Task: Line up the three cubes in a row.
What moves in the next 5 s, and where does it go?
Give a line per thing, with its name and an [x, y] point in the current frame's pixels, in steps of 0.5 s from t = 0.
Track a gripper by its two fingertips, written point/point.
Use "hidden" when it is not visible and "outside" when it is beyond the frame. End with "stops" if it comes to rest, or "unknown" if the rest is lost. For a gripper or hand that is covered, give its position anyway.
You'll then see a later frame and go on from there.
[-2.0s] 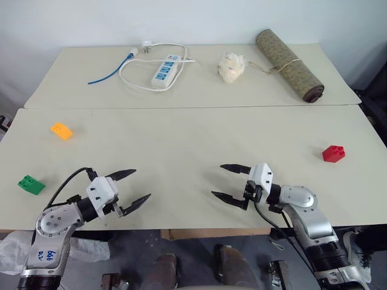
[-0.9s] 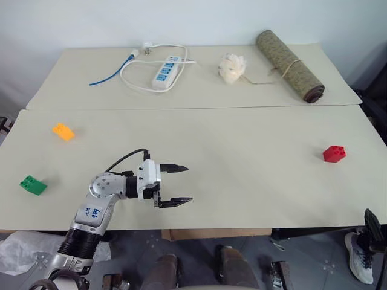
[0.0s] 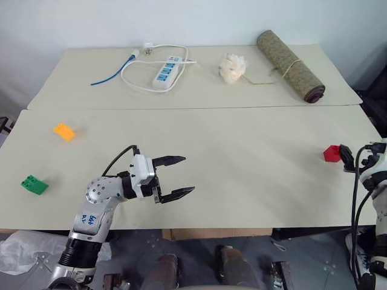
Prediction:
red toy block: [334, 153] [334, 153] [334, 153] [335, 153] [278, 162] [210, 173] [211, 176] stops
green toy block: [32, 185] [32, 185] [32, 185] [32, 185] [32, 185] [32, 185] [32, 185] [32, 185] [32, 185] [31, 185] [43, 178]
left gripper: [186, 158]/[195, 187] [185, 158]/[193, 187] [184, 160]/[193, 189] [184, 159]/[193, 189] [166, 165]/[179, 192] [144, 172]/[161, 195] [127, 155]/[150, 175] [16, 214]/[53, 206] [0, 225]/[28, 199] [10, 189]/[31, 176] [36, 182]/[48, 175]
right gripper: [370, 144]/[340, 145] [369, 142]/[340, 143] [360, 138]/[332, 138] [348, 147]/[330, 152] [284, 155]/[274, 163] [208, 164]/[206, 178] [211, 160]/[210, 187] [214, 152]/[215, 187] [213, 152]/[214, 187] [214, 156]/[215, 190] [219, 155]/[219, 188]

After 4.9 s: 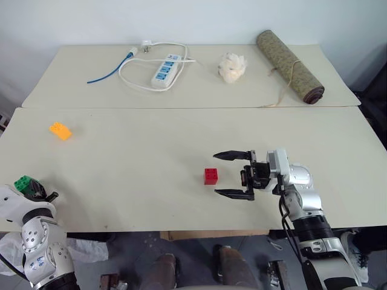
green toy block: [27, 186] [104, 147] [166, 175] [182, 178] [179, 175] stops
yellow toy block: [62, 131] [62, 131] [62, 131] [62, 131] [62, 131] [62, 131] [62, 131] hidden hidden [69, 127] [106, 138]
left gripper: [21, 192]/[33, 180] [94, 143]/[109, 153] [164, 168]/[168, 181] [182, 169]/[183, 185] [146, 154]/[156, 175] [49, 198]/[76, 193] [17, 167]/[48, 152] [46, 138]/[71, 117] [48, 138]/[71, 123] [62, 131]/[74, 125] [98, 136]/[108, 144]
right gripper: [213, 156]/[214, 190] [245, 149]/[241, 181] [259, 160]/[251, 192] [263, 168]/[255, 201] [245, 156]/[238, 189] [220, 144]/[214, 178] [215, 141]/[208, 175] [213, 141]/[206, 175] [215, 141]/[206, 174] [221, 144]/[211, 176] [241, 147]/[231, 179]

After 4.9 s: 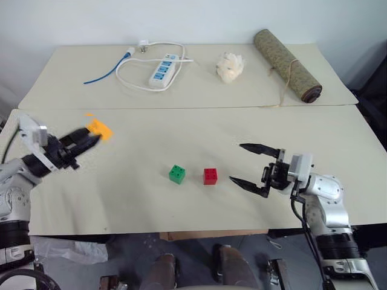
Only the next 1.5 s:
yellow toy block: [99, 130] [135, 171] [143, 178] [145, 177]
left gripper: [90, 129]/[101, 136] [130, 165]/[134, 178] [131, 168]/[134, 188] [122, 165]/[126, 189]
right gripper: [239, 145]/[229, 176] [248, 156]/[240, 190] [253, 161]/[247, 194] [257, 164]/[253, 197]

